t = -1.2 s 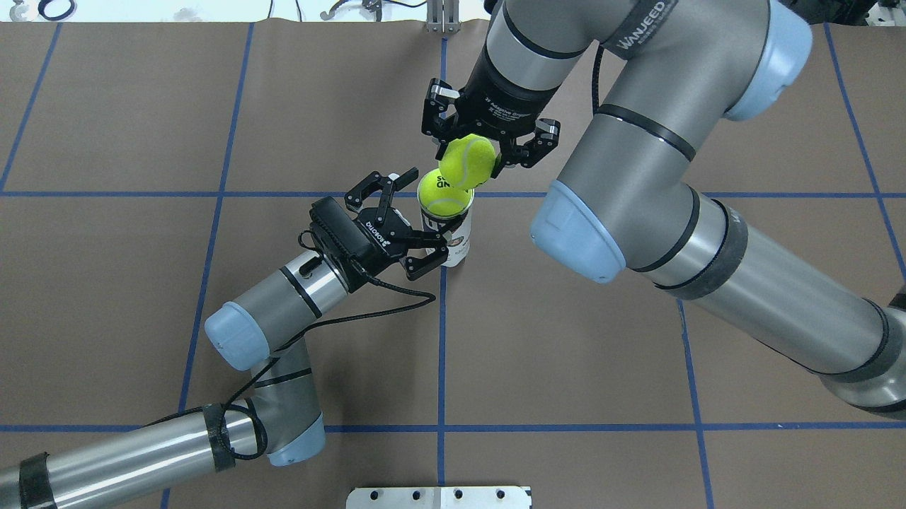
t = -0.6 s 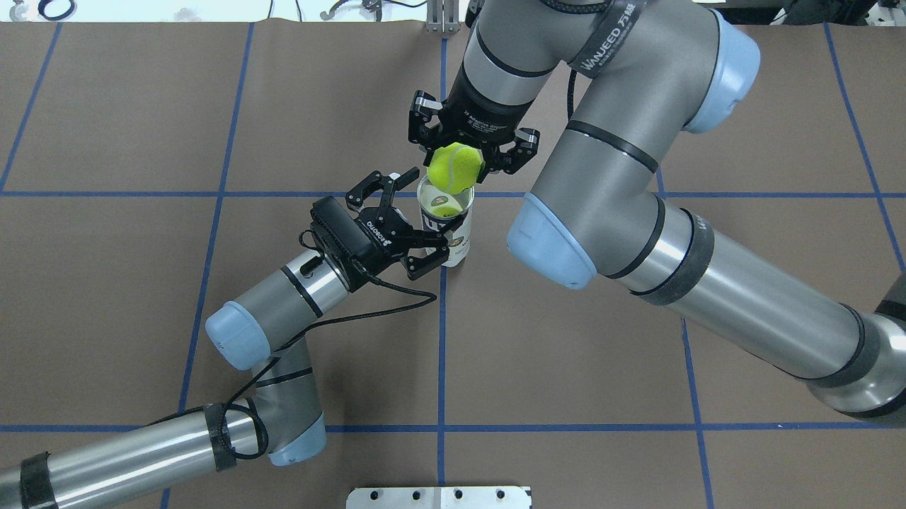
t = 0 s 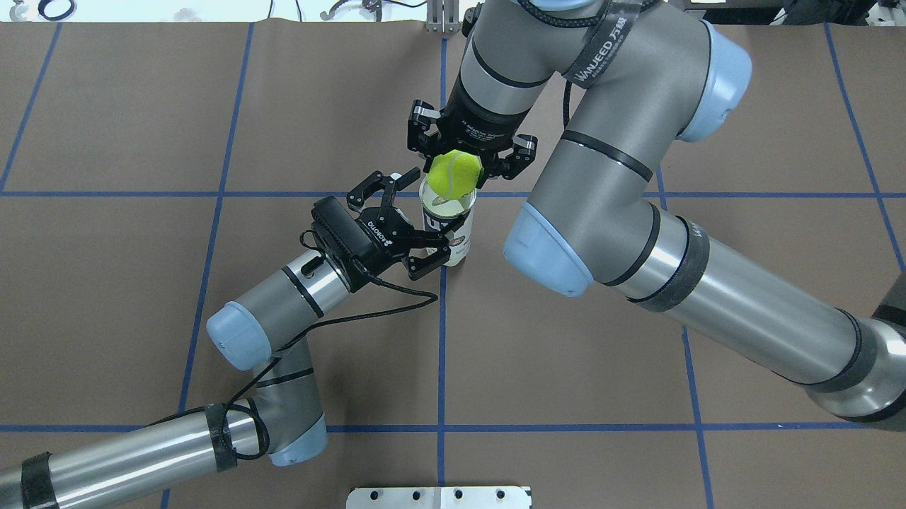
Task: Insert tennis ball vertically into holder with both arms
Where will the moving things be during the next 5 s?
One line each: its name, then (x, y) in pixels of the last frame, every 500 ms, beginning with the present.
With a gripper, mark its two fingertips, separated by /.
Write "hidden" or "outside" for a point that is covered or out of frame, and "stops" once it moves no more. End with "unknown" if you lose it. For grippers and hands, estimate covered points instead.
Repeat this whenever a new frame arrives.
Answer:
yellow tennis ball: (454, 174) (454, 176) (452, 183) (449, 199) (446, 212) stops
robot's left gripper: (421, 174)/(461, 217) (423, 174)/(464, 217) (427, 173)/(466, 214) (429, 172)/(467, 212) (429, 172)/(467, 212) (420, 166)/(462, 210) (340, 174)/(382, 221) (221, 137)/(266, 166) (132, 77)/(183, 94) (26, 87)/(80, 97) outside
robot's right gripper: (430, 169)/(476, 182) (430, 173)/(476, 186) (430, 175)/(475, 188) (427, 174)/(479, 189) (423, 171)/(487, 189) (451, 145)/(515, 163) (500, 129)/(563, 144) (608, 113)/(669, 118) (686, 106)/(747, 106) (744, 105)/(806, 101) (838, 124)/(898, 119)

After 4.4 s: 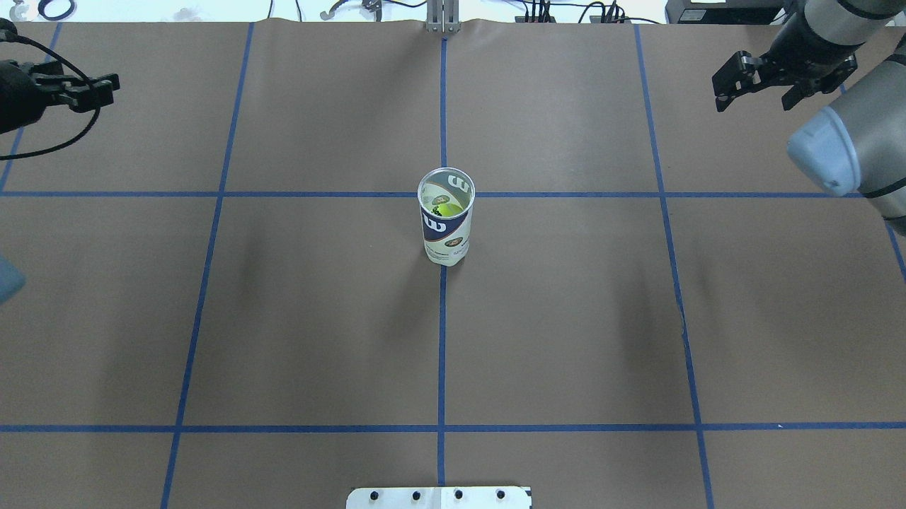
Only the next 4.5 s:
robot's left gripper: (42, 80)/(95, 91) outside outside outside outside outside outside outside outside outside
robot's right gripper: (733, 106)/(794, 103) (825, 117)/(885, 112) (890, 160)/outside (905, 181)/outside (903, 179)/outside (890, 172)/outside (887, 167)/outside (890, 169)/outside (894, 180)/outside (898, 182)/outside

